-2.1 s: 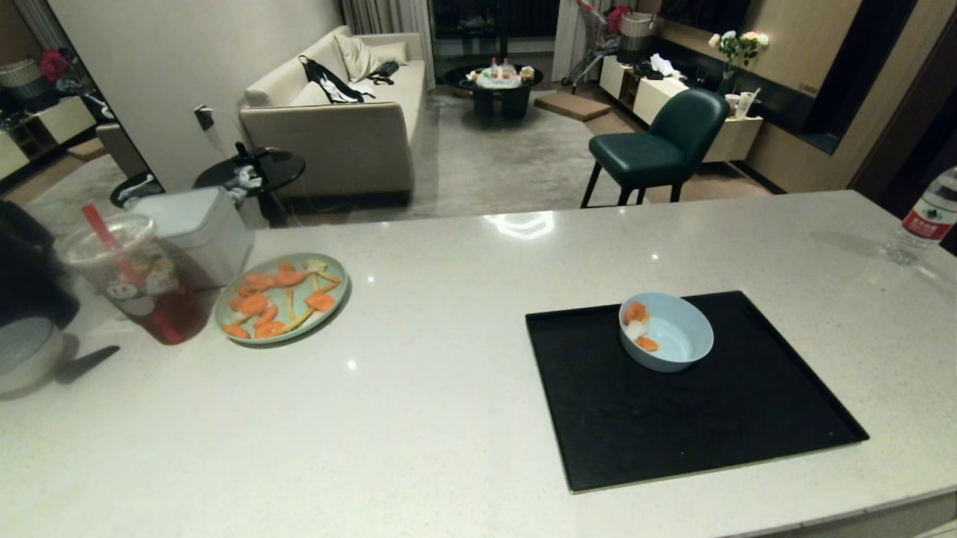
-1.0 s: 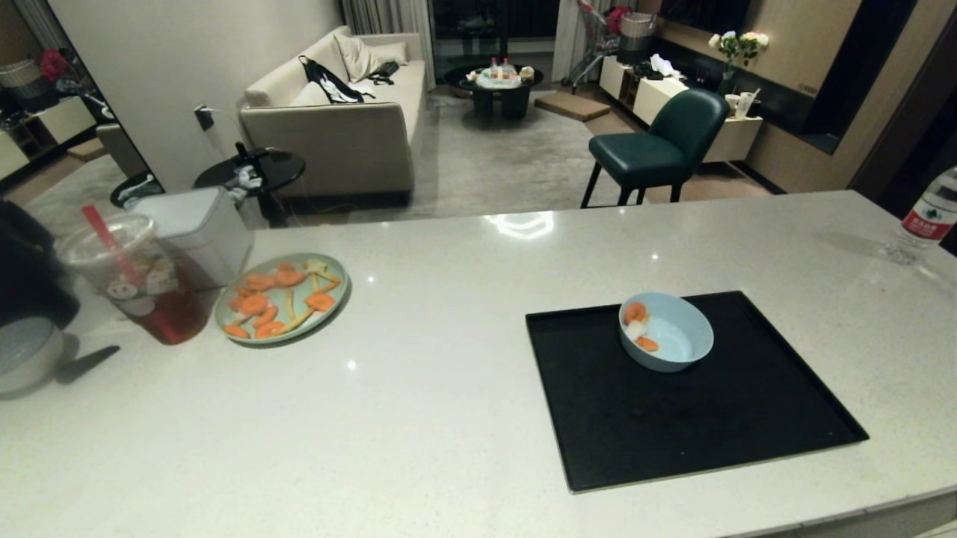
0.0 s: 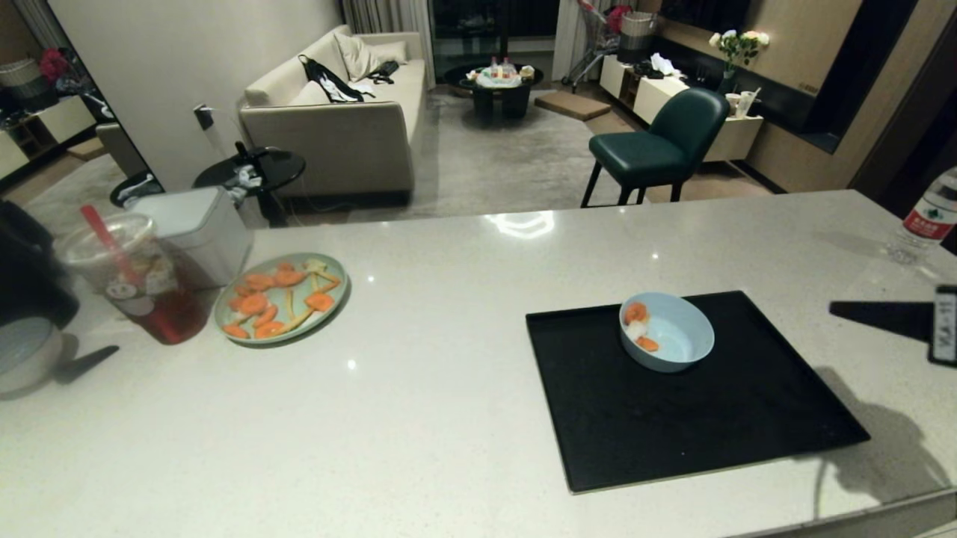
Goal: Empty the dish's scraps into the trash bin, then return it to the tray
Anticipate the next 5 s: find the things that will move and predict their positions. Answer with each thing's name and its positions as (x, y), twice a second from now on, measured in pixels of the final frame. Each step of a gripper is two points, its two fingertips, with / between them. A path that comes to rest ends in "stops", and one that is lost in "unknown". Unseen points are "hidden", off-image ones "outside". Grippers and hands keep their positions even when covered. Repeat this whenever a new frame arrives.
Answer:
light blue bowl with food scraps: (665, 332) (665, 332) (665, 332) (665, 332) (665, 332) (665, 332) (657, 329) (644, 325) (645, 325) (665, 350) (756, 441)
black robot gripper: (830, 308)/(921, 356) (706, 280)/(759, 300) (678, 321)/(732, 339) (675, 324)/(727, 344) (669, 328)/(719, 350) (659, 323)/(705, 347) (650, 328)/(683, 345) (646, 338)/(660, 345) (650, 340)/(662, 346) (698, 360)/(707, 368) (792, 453)/(804, 462)

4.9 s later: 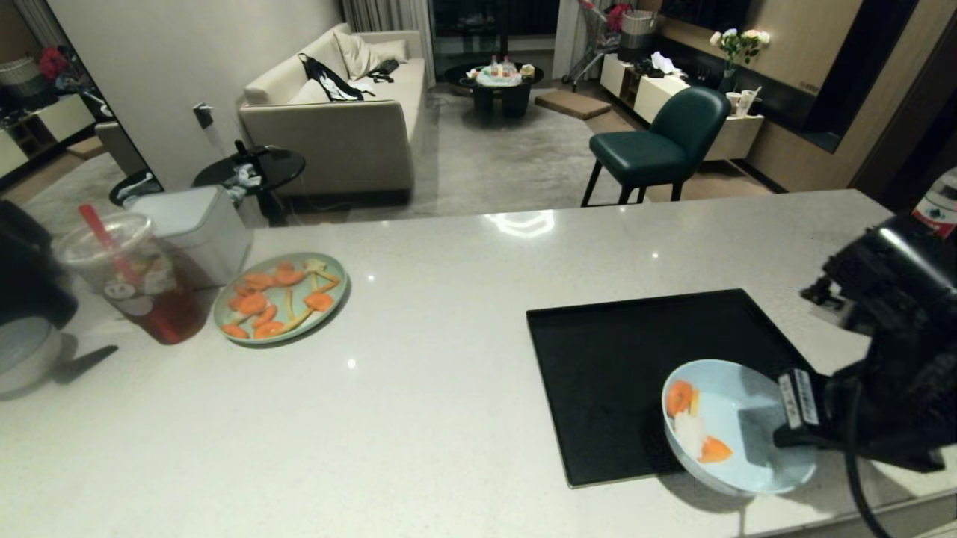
light blue bowl with food scraps: (739, 427) (850, 509) (904, 537) (919, 537) (932, 537) (936, 537) hidden hidden hidden hidden hidden
black robot gripper: (773, 436)/(785, 445) (869, 517)/(881, 526) outside outside outside outside outside outside outside outside outside

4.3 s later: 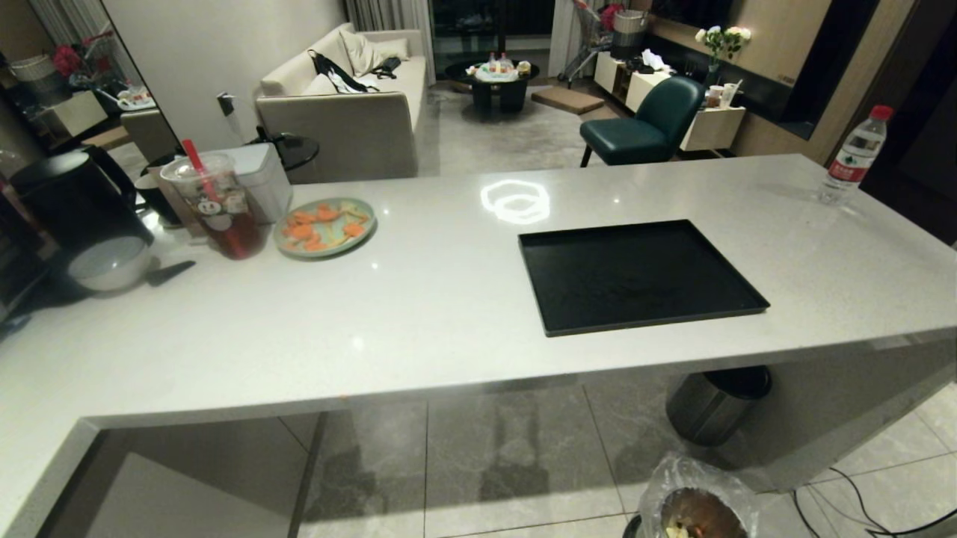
light blue bowl with food scraps: hidden hidden hidden hidden hidden hidden (920, 537) (913, 537) (899, 537) (883, 528) (874, 519)

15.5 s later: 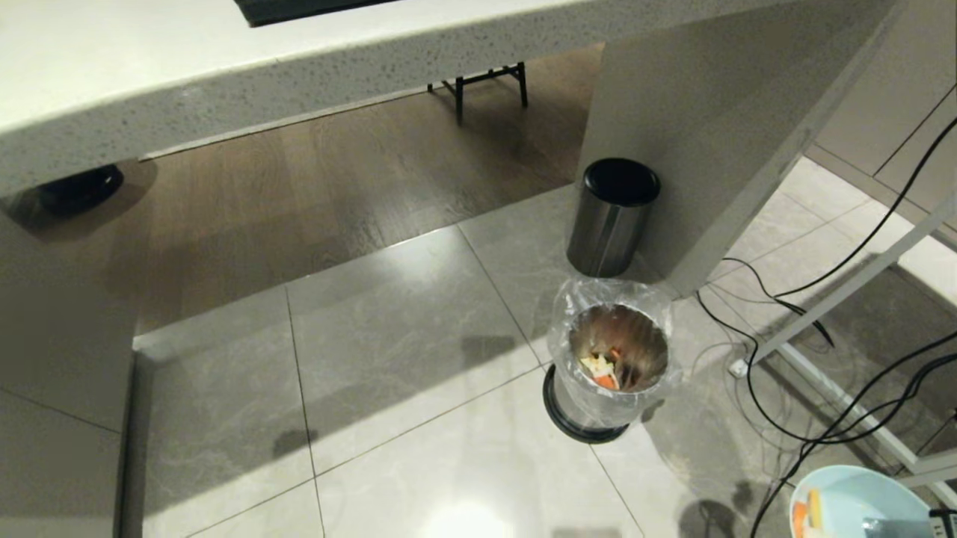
light blue bowl with food scraps: (864, 528) (864, 530) (864, 532) (868, 528) (881, 477) (908, 402) (914, 336) (843, 272) (767, 226) (723, 206) (678, 193)
black robot gripper: (905, 537)/(917, 537) (905, 537)/(917, 537) (905, 537)/(917, 537) (908, 537)/(920, 537) (909, 483)/(920, 490) (939, 411)/(945, 420) (943, 339)/(952, 347) (868, 267)/(876, 275) (787, 222)/(794, 230) (740, 203)/(748, 209) (693, 186)/(701, 191)

